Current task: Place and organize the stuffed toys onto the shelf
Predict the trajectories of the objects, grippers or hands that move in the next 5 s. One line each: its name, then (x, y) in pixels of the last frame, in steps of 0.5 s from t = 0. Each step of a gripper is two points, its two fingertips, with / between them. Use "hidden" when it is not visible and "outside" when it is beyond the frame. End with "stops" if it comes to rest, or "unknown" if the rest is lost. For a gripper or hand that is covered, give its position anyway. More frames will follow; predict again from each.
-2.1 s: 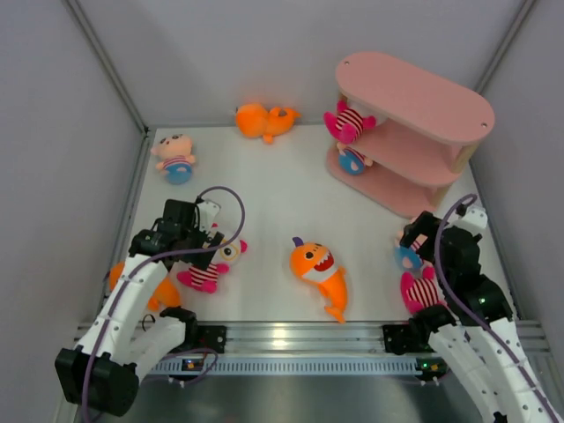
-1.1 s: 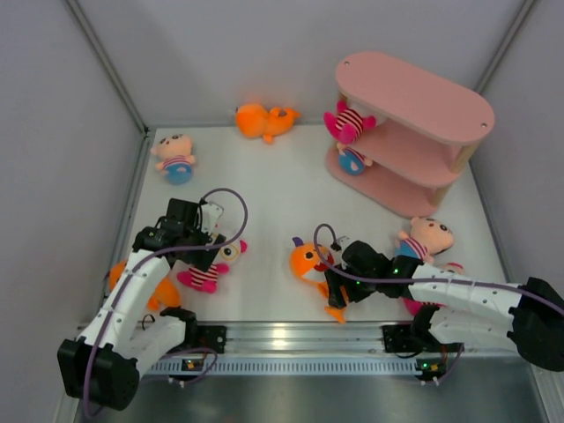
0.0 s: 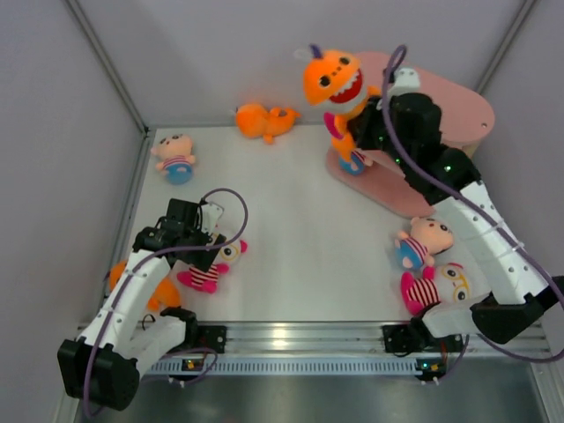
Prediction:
orange shark plush: (337, 93) (459, 86) (456, 89) (452, 92) (455, 91) (458, 92) stops
orange shark plush: (144, 285) (144, 285) (144, 285) (144, 285) (144, 285) (144, 285) (144, 285) (144, 285) (158, 245) (182, 195) (212, 205)
robot's left gripper: (181, 246)/(208, 262) (181, 246)/(208, 261) (181, 245)/(208, 261) (181, 245)/(208, 261) (181, 246)/(209, 261) (173, 201)/(204, 217) (100, 242)/(135, 244) (120, 280)/(138, 277) (110, 244)/(110, 244) (172, 188)/(173, 188) (195, 194)/(196, 194)
robot's right gripper: (350, 124)/(352, 124) (456, 119)/(458, 120) (449, 116)/(464, 126) (441, 117)/(459, 129) (428, 117)/(444, 129) (449, 125)/(477, 138) (447, 137)/(479, 144) (433, 145)/(464, 151) (400, 153)/(425, 149) (261, 207)/(277, 187) (220, 234)/(235, 219)

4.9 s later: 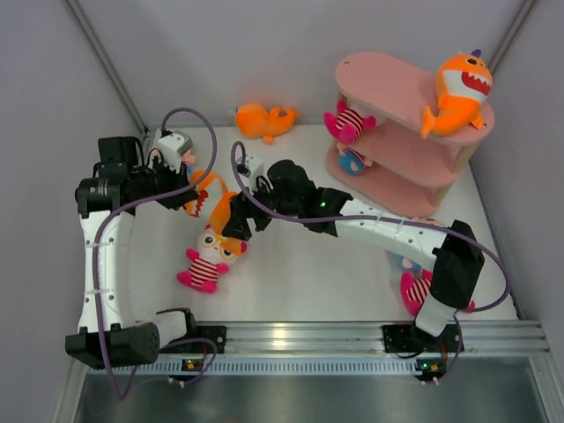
orange shark plush: (211, 204) (213, 207) (276, 133) (407, 41) (409, 51) (410, 64) (409, 67) (412, 81) (414, 82) (419, 76) (422, 77)
robot's left gripper: (196, 193)/(196, 193) (194, 196)/(198, 199) (158, 182)/(191, 196) (156, 194)/(189, 208) (157, 199)/(191, 213) (157, 199)/(190, 213) (158, 199)/(191, 213) (159, 199)/(192, 213) (159, 199)/(192, 213) (161, 199)/(193, 212) (189, 151)/(219, 164)
robot's right gripper: (223, 233)/(238, 216) (225, 227)/(226, 226) (270, 152)/(271, 152) (387, 62)/(388, 63) (396, 71)/(396, 72) (392, 79)/(400, 86) (403, 69)/(418, 81) (417, 56)/(439, 66) (397, 56)/(427, 53) (412, 54)/(441, 54) (439, 30)/(478, 34)

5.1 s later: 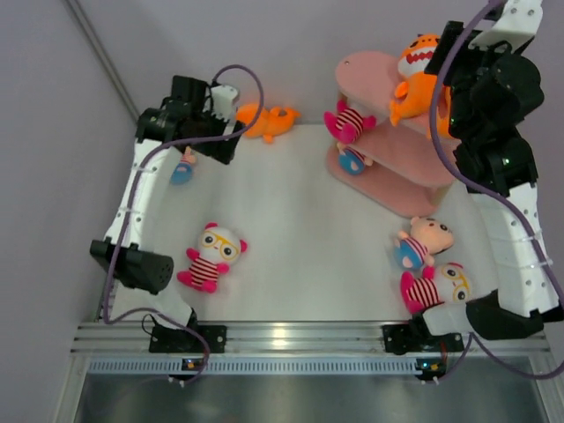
orange shark plush: (265, 122) (265, 122) (265, 122) (265, 121) (264, 121) (264, 119) (261, 116) (267, 106) (264, 93) (256, 85) (251, 89)
robot's left gripper: (203, 142)/(232, 156) (255, 129)/(267, 152) (250, 114)/(257, 135) (255, 117)/(259, 137) (255, 123)/(256, 132) (255, 129)/(255, 129) (252, 123)/(252, 123) (259, 116)/(259, 116) (257, 103)/(257, 103) (248, 96)/(248, 96) (236, 90)/(236, 90)
robot's right gripper: (442, 35)/(482, 39) (398, 110)/(429, 108) (420, 113)/(453, 113) (412, 116)/(447, 115) (415, 116)/(450, 114) (415, 116)/(451, 114) (415, 117)/(451, 115) (415, 121)/(452, 118) (414, 123)/(451, 120) (412, 123)/(448, 120) (390, 124)/(427, 117)

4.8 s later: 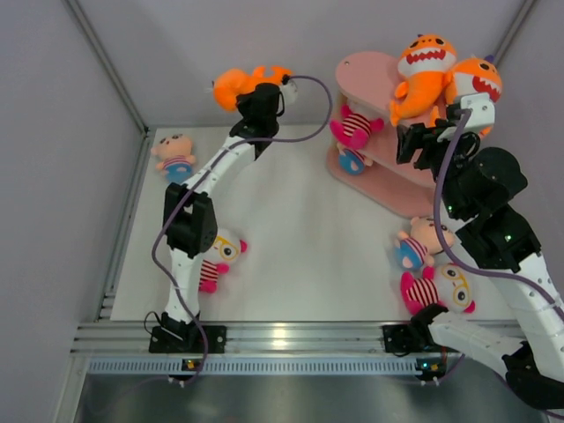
orange shark plush: (248, 88) (257, 92) (264, 135) (265, 136) (288, 74) (345, 50) (367, 54) (371, 60) stops
robot's left gripper: (240, 98)/(240, 98) (241, 109)/(241, 109) (251, 149)/(251, 149) (252, 150)/(252, 150) (224, 144)/(251, 162) (210, 152)/(237, 169) (217, 153)/(242, 170) (218, 152)/(243, 169) (218, 152)/(243, 169) (181, 156)/(210, 166) (126, 203)/(159, 202)
robot's right gripper: (400, 125)/(436, 119) (359, 119)/(392, 108) (278, 117)/(302, 112) (265, 111)/(276, 111) (284, 69)/(285, 67) (333, 39)/(333, 37) (347, 80)/(346, 78) (354, 80)/(353, 77) (349, 96)/(341, 61) (317, 98)/(342, 52) (231, 223)/(238, 186)

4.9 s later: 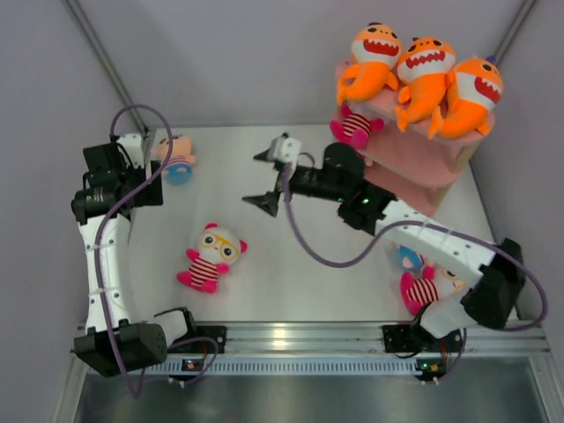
pink striped panda plush: (212, 257) (212, 257) (209, 256) (273, 205) (362, 173) (410, 160) (406, 149) (401, 141) stops
robot's left gripper: (125, 195)/(159, 194) (119, 216)/(152, 214) (121, 215)/(154, 213) (123, 211)/(156, 209) (132, 208)/(163, 207) (134, 207)/(164, 205) stops
robot's right gripper: (242, 199)/(252, 160) (212, 291)/(208, 257) (201, 279)/(201, 272) (248, 233)/(248, 231) (347, 199)/(347, 197) (392, 171)/(392, 169) (396, 164)/(396, 162) (392, 156)/(392, 154) (386, 162)/(392, 140) (387, 166)/(394, 140) (389, 174)/(398, 144)

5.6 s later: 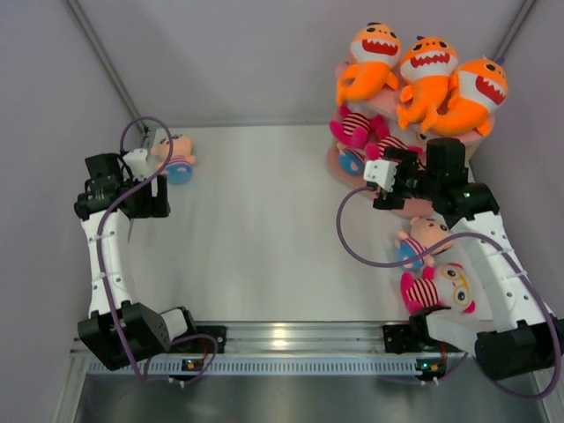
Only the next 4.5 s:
pink striped panda plush: (439, 289) (439, 289) (438, 290) (432, 289) (411, 277) (300, 243) (283, 243) (283, 243) (280, 241) (276, 235)
boy doll with blue pants: (423, 243) (423, 243) (423, 243) (422, 243) (420, 241) (412, 240) stops
robot's right gripper: (376, 192)/(382, 159) (360, 200)/(374, 187) (389, 250)/(417, 256) (395, 267)/(416, 279) (386, 278)/(387, 278) (282, 257)/(283, 256) (268, 274)/(277, 258) (278, 258)/(285, 233) (301, 274)/(297, 251) (284, 248)/(284, 247)

